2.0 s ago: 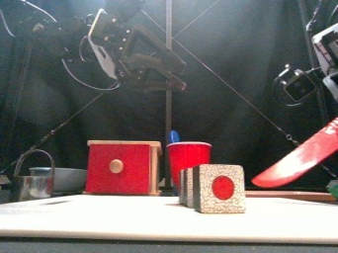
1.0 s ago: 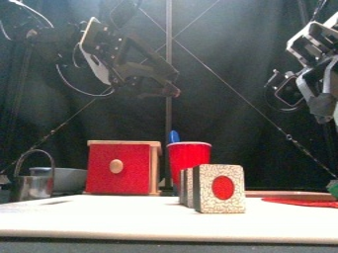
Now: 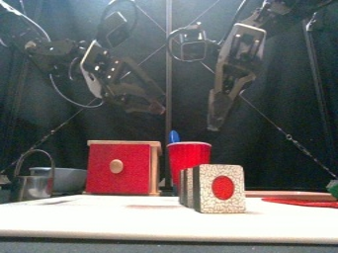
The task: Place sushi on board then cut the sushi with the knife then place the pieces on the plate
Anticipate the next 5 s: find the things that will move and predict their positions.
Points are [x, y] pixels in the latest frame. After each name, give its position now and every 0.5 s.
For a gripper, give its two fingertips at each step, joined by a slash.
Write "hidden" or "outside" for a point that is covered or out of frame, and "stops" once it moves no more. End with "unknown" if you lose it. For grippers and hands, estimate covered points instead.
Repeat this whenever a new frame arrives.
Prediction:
sushi piece with green centre: hidden hidden [194, 186] [231, 160] [252, 164] hidden hidden hidden hidden hidden hidden
robot's left gripper: [149, 112]/[146, 105] [128, 109]/[125, 103] [123, 115]/[120, 109] [121, 117]/[118, 111] [121, 117]/[117, 111] [120, 117]/[115, 112] [115, 118]/[108, 113] [116, 116]/[110, 111] [127, 106]/[124, 98] [125, 110]/[125, 102] [122, 115]/[123, 106]
robot's right gripper: [208, 113]/[201, 129] [188, 150]/[181, 158] [187, 172]/[183, 176] [228, 144]/[228, 154] [245, 163]/[255, 167] [228, 177]/[242, 181] [217, 178]/[240, 184] [211, 128]/[230, 141] [195, 103]/[203, 123] [196, 132]/[189, 146] [191, 147]/[184, 157]

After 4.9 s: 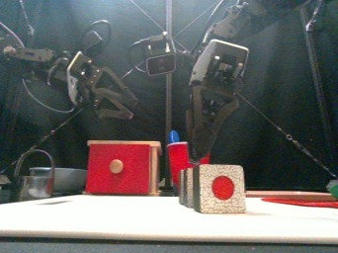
sushi piece with red centre: [198, 187] [196, 187] [193, 187] [268, 165] [271, 168] [256, 179] [258, 187] stops
robot's left gripper: [122, 114]/[124, 105] [121, 115]/[123, 107] [119, 118]/[120, 110] [119, 118]/[120, 110] [122, 114]/[122, 106] [119, 116]/[119, 108] [119, 116]/[118, 108] [121, 114]/[120, 106] [123, 111]/[123, 103] stops
robot's right gripper: [191, 144]/[184, 154] [189, 160]/[182, 167] [185, 167]/[182, 170] [259, 151]/[262, 157] [257, 169]/[270, 172] [238, 178]/[250, 182] [240, 176]/[260, 180] [224, 117]/[239, 131] [209, 120]/[205, 134] [199, 147]/[188, 157] [187, 165]/[181, 169]

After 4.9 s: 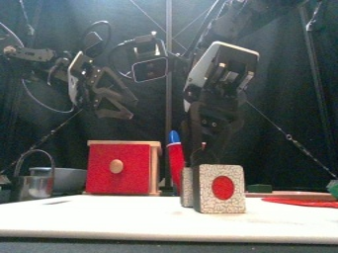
sushi piece with green centre: [201, 187] [249, 170] [269, 178] [280, 184] stops
sushi piece with red centre: [219, 189] [219, 189] [219, 189] [219, 189] [219, 189] [219, 189] [219, 189] [212, 189] [262, 161] [293, 167] [304, 181]
robot's left gripper: [122, 114]/[124, 104] [122, 114]/[123, 105] [121, 114]/[122, 106] [119, 116]/[119, 108] [119, 116]/[118, 108] [122, 113]/[121, 105] [123, 111]/[123, 102] [123, 113]/[123, 104] [123, 113]/[123, 104] [122, 116]/[121, 107] [121, 116]/[120, 108]
robot's right gripper: [189, 165]/[181, 170] [225, 162]/[225, 167] [271, 174]/[283, 175] [261, 185]/[274, 185] [264, 171]/[284, 171] [226, 122]/[234, 139] [211, 135]/[201, 148] [203, 171]/[195, 174] [235, 158]/[237, 160] [302, 172]/[313, 173] [288, 189]/[299, 189]

